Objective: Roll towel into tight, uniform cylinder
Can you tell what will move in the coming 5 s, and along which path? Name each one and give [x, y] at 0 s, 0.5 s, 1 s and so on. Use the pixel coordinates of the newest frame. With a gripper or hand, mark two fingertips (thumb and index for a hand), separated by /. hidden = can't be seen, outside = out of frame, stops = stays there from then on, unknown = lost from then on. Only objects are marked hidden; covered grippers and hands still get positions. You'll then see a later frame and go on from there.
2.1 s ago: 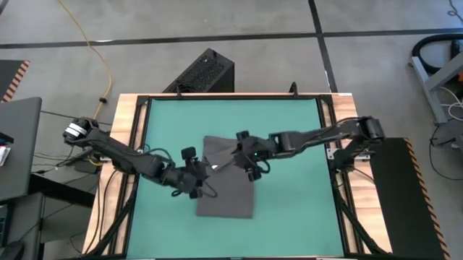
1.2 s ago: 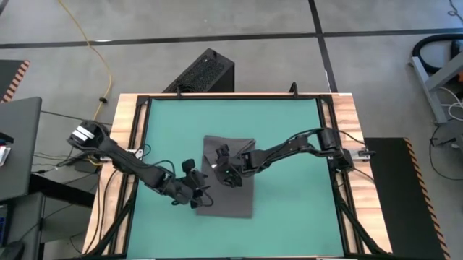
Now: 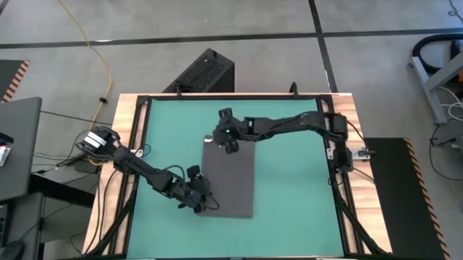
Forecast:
robot's left gripper: [212, 185]/[214, 193] [197, 193]/[194, 202] [200, 217]/[194, 226] [212, 222]/[204, 231] [214, 217]/[209, 228] [211, 212]/[207, 224] [209, 209]/[205, 220] [211, 202]/[207, 214] [207, 201]/[206, 206] [211, 214]/[211, 214] [215, 207]/[215, 207]
robot's right gripper: [218, 133]/[217, 126] [251, 192]/[247, 183] [260, 225]/[255, 215] [255, 224]/[248, 213] [254, 222]/[247, 212] [251, 225]/[245, 215] [250, 219]/[244, 209] [251, 218]/[246, 207] [249, 208]/[248, 206] [249, 218]/[248, 217] [252, 209]/[252, 208]

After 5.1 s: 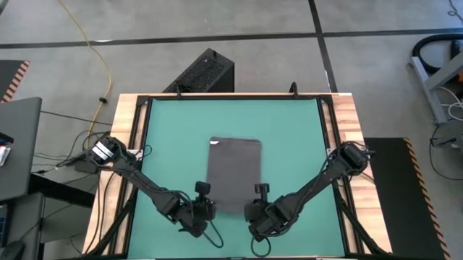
dark grey towel: [234, 176] [234, 194] stops
robot's left gripper: [216, 205]/[216, 205] [215, 221]/[215, 221] [216, 214]/[216, 214] [213, 210]/[213, 210] [215, 208]/[215, 208] [217, 209]/[217, 209] [215, 212]/[215, 215] [211, 210]/[209, 217] [209, 209]/[208, 216] [219, 210]/[219, 212] [221, 213]/[221, 213]
robot's right gripper: [252, 207]/[252, 206] [258, 227]/[258, 226] [256, 222]/[256, 220] [254, 217]/[254, 216] [256, 214]/[256, 213] [256, 214]/[256, 213] [258, 218]/[257, 214] stops

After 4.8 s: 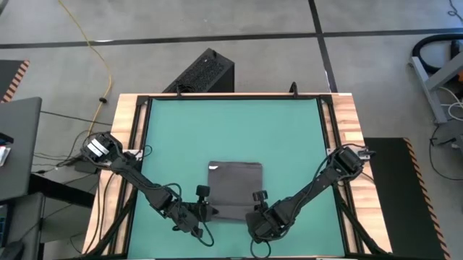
robot's right gripper: [258, 219]/[257, 214] [258, 219]/[257, 214] [263, 225]/[258, 216] [259, 218]/[256, 213] [253, 211]/[253, 211] [257, 218]/[257, 218] [265, 219]/[265, 217] [265, 222]/[258, 214] [267, 222]/[259, 214] [262, 216]/[255, 208] [262, 214]/[258, 208]

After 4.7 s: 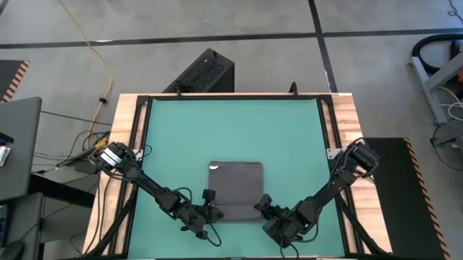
dark grey towel: [236, 192] [237, 191] [238, 190] [244, 191] [249, 194] [250, 194] [251, 196] [251, 199] [251, 203] [252, 207] [252, 207]
robot's left gripper: [221, 214]/[221, 215] [221, 215]/[221, 215] [224, 218]/[224, 218] [225, 203]/[225, 203] [230, 190]/[230, 190] [236, 191]/[236, 191] [240, 184]/[240, 184] [234, 194]/[234, 194] [233, 199]/[233, 199] [233, 200]/[233, 200] [236, 198]/[236, 198]
robot's right gripper: [260, 215]/[254, 206] [261, 214]/[257, 209] [260, 213]/[259, 211] [264, 220]/[263, 218] [267, 223]/[266, 221] [269, 224]/[268, 222] [269, 224]/[269, 222] [272, 226]/[271, 225] [272, 231]/[272, 229] [276, 230]/[277, 229] [276, 231]/[277, 231]

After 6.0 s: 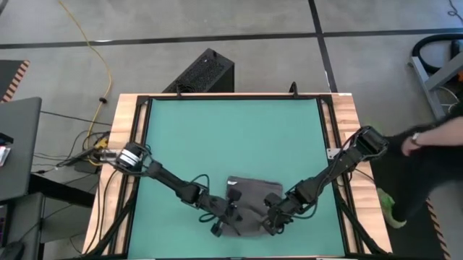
dark grey towel: [252, 207] [253, 206] [254, 204] [255, 201] [255, 198] [254, 199] [254, 200] [252, 199] [249, 196] [246, 193] [244, 191]
passer-by's left hand: [403, 149]/[408, 155] [373, 91]/[380, 99] [326, 43]/[332, 51] outside outside outside outside outside outside outside outside
robot's left gripper: [243, 219]/[243, 219] [243, 216]/[243, 216] [243, 214]/[243, 214] [244, 209]/[244, 209] [244, 208]/[244, 208] [244, 209]/[244, 209] [243, 210]/[243, 210] [241, 213]/[241, 213] [240, 216]/[240, 216] [239, 216]/[239, 216] [238, 210]/[238, 210]
robot's right gripper: [272, 228]/[273, 227] [275, 231]/[280, 224] [290, 232]/[290, 222] [288, 246]/[283, 234] [283, 233]/[278, 221] [277, 229]/[272, 218] [274, 221]/[273, 217] [275, 216]/[275, 214] [275, 209]/[276, 208] [273, 200]/[274, 199] [268, 192]/[268, 191]

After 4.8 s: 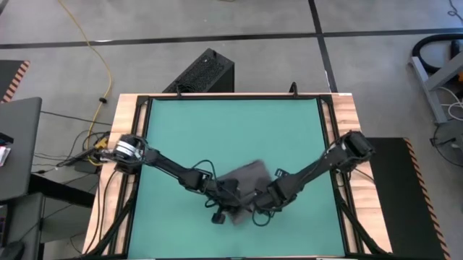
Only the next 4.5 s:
dark grey towel: [245, 191] [242, 190] [239, 191] [238, 191] [238, 191] [238, 190] [237, 186] stops
robot's left gripper: [239, 212]/[239, 212] [234, 221]/[234, 221] [240, 222]/[240, 222] [235, 217]/[235, 217] [236, 220]/[236, 220] [236, 209]/[236, 209] [228, 200]/[228, 200] stops
robot's right gripper: [271, 193]/[271, 192] [264, 192]/[265, 191] [262, 189]/[262, 188] [261, 189]/[262, 188] [260, 190]/[261, 189] [259, 191]/[259, 190] [262, 191]/[263, 187] [274, 180]/[275, 174] [263, 183]/[263, 183] [257, 181]/[257, 180]

